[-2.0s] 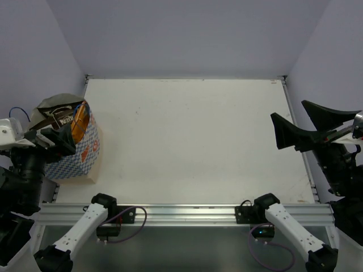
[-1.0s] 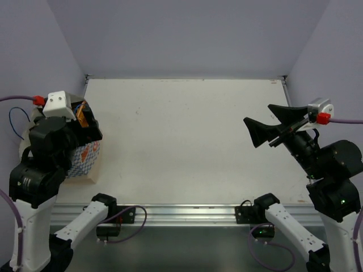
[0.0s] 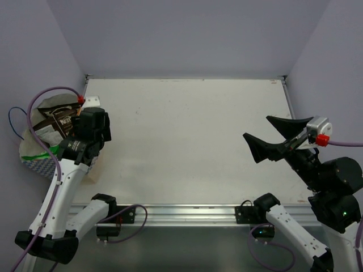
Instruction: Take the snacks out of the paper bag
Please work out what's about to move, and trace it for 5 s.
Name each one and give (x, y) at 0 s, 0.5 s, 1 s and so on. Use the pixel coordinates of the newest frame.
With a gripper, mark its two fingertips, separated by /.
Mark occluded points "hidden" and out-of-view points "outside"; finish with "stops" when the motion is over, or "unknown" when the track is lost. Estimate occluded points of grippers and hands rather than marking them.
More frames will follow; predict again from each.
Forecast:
blue checkered paper bag: (62, 139) (63, 139) (67, 139) (103, 134) (143, 122) (152, 119) (154, 119) stops
orange chip bag: (80, 123) (80, 123) (83, 121) (113, 111) (160, 105) hidden (172, 107) stops
green and white Chuba chip bag: (50, 154) (50, 154) (56, 152) hidden hidden hidden (146, 128) stops
brown Kettle chip bag: (57, 130) (57, 130) (60, 128) (94, 120) (139, 111) (149, 108) hidden (151, 108) stops
second brown Kettle chip bag: (62, 121) (62, 121) (64, 120) (97, 112) (142, 103) (154, 100) hidden (155, 100) stops
robot's left gripper: (84, 134)/(101, 131) (89, 127)/(102, 126) (97, 123)/(97, 123) (124, 109)/(124, 109) (182, 106)/(182, 106) (182, 104)/(197, 110) (162, 89)/(183, 93) (115, 93)/(136, 92) (115, 102)/(128, 101) (123, 107)/(127, 107) (129, 107)/(129, 107)
robot's right gripper: (244, 132)/(266, 115) (244, 132)/(265, 115) (243, 132)/(265, 115) (244, 133)/(266, 115) (247, 133)/(270, 115) (248, 132)/(272, 115) (243, 129)/(265, 111) (227, 119)/(247, 104) (215, 120)/(232, 107) (210, 122)/(226, 109) (198, 107)/(214, 92)

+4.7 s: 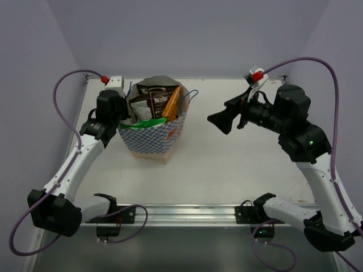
blue checkered paper bag: (154, 119) (156, 121) (156, 124) (154, 126) (152, 126) (149, 126) stops
orange chip bag: (171, 107) (174, 108) (173, 112) (171, 116) (169, 114) (178, 93) (203, 65) (206, 74) (194, 91) (199, 101) (199, 101)
green and white Chuba chip bag: (146, 128) (149, 130) (149, 134) (148, 137) (147, 138) stops
brown Kettle chip bag: (151, 108) (152, 111) (151, 115) (148, 117) stops
second brown Kettle chip bag: (155, 100) (156, 102) (154, 105) (150, 108) stops
robot's left gripper: (124, 107)/(125, 107) (132, 109)/(133, 109) (131, 114)/(131, 114) (127, 119)/(127, 119) stops
robot's right gripper: (209, 117)/(224, 103) (179, 101)/(196, 87) (152, 105)/(175, 99) (159, 114)/(180, 111) (168, 118)/(170, 118) (169, 94)/(170, 94) (228, 42)/(228, 42) (222, 62)/(223, 62) (203, 86)/(203, 87) (214, 103)/(229, 109) (185, 86)/(202, 71)

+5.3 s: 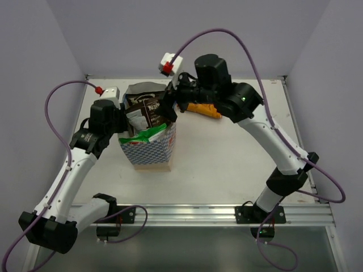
green and white Chuba chip bag: (145, 138) (145, 138) (144, 141) (144, 141) (145, 139) (142, 105) (155, 67) (233, 70) (252, 82) (251, 95) (251, 97)
robot's left gripper: (120, 121)/(128, 120) (104, 109)/(126, 108) (96, 109)/(118, 107) (98, 117)/(120, 115) (100, 120)/(122, 118) (98, 121)/(120, 118) (95, 122)/(116, 118) (98, 124)/(119, 120) (99, 123)/(120, 120) (100, 123)/(121, 119) (102, 124)/(122, 120)
robot's right gripper: (156, 111)/(166, 90) (146, 134)/(152, 115) (146, 144)/(151, 127) (145, 148)/(149, 132) (147, 137)/(148, 136) (155, 103)/(155, 102) (178, 62)/(179, 61) (247, 61)/(248, 61) (261, 83)/(262, 83) (235, 88)/(249, 87) (200, 64)/(221, 50)

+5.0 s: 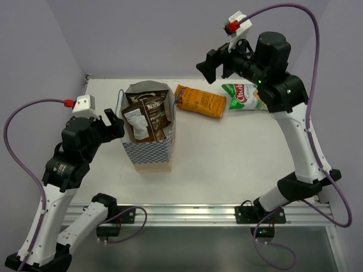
blue checkered paper bag: (149, 126) (149, 126) (149, 126) (149, 126) (150, 128) (146, 129) (146, 129) (145, 129) (142, 130) (137, 127) (132, 125)
brown Kettle chip bag: (146, 120) (146, 120) (146, 120) (147, 121) (150, 123) (154, 127) (153, 128) (153, 129) (153, 125) (170, 100) (230, 101)
second brown Kettle chip bag: (148, 109) (148, 109) (148, 109) (151, 113) (162, 129) (153, 147) (154, 148) (154, 149) (149, 154) (144, 149) (141, 144)
robot's left gripper: (102, 124)/(123, 120) (99, 133)/(120, 129) (109, 132)/(126, 129) (123, 125)/(125, 125) (119, 105)/(119, 105) (121, 105)/(121, 105) (123, 107)/(123, 107) (123, 108)/(123, 108) (120, 109)/(120, 109) (116, 110)/(116, 110) (112, 110)/(112, 110)
robot's right gripper: (197, 66)/(218, 50) (147, 108)/(154, 85) (139, 117)/(146, 97) (142, 117)/(151, 97) (148, 118)/(158, 98) (152, 136)/(161, 119) (145, 138)/(155, 122) (148, 139)/(152, 133) (151, 124)/(151, 124) (186, 79)/(186, 79) (237, 95)/(237, 95)

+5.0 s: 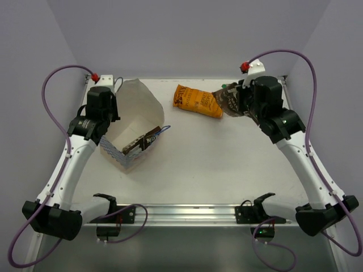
blue checkered paper bag: (132, 125) (136, 126) (136, 126) (136, 125) (136, 125) (136, 125) (136, 125) (138, 125) (141, 125) (141, 127) (142, 128)
brown Kettle chip bag: (234, 101) (198, 135) (195, 147) (199, 146) stops
second brown Kettle chip bag: (141, 143) (144, 147) (145, 147) (145, 148) (145, 148) (145, 148) (145, 148) (145, 148) (144, 145) (147, 149) (149, 150)
robot's left gripper: (112, 110)/(112, 110) (111, 107)/(111, 107) (113, 107)/(113, 107) (116, 106)/(116, 106) (118, 106)/(118, 106) stops
robot's right gripper: (237, 95)/(238, 95) (201, 125)/(201, 125) (207, 134)/(211, 134) (204, 106)/(221, 100) (156, 120)/(162, 97) (141, 153)/(141, 131) (143, 158)/(143, 140) (142, 152)/(142, 151) (139, 145)/(139, 143) (147, 156)/(148, 149) (145, 158)/(146, 147)

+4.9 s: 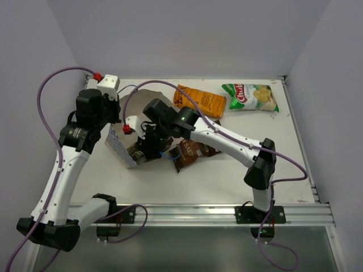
blue checkered paper bag: (142, 128) (142, 128) (142, 128) (143, 129) (144, 130) (145, 130) (141, 126) (139, 125) (140, 120) (146, 116) (147, 116)
second brown Kettle chip bag: (150, 150) (149, 150) (148, 149) (148, 149) (148, 149) (149, 148) (151, 134) (182, 88) (251, 115) (267, 129) (261, 132)
robot's left gripper: (120, 108)/(120, 108) (120, 108)/(120, 108) (122, 108)/(122, 108) (123, 108)/(123, 108) (123, 109)/(123, 109) (123, 109)/(123, 109) (120, 108)/(120, 108) (121, 110)/(121, 110) (117, 105)/(117, 105) (129, 98)/(129, 98) (118, 95)/(130, 93)
robot's right gripper: (147, 158)/(148, 147) (142, 162)/(143, 149) (140, 164)/(141, 149) (141, 161)/(142, 148) (144, 160)/(144, 144) (144, 153)/(144, 149) (149, 137)/(149, 137) (192, 72)/(193, 72) (260, 104)/(260, 103) (271, 120)/(272, 120) (235, 120)/(252, 121)

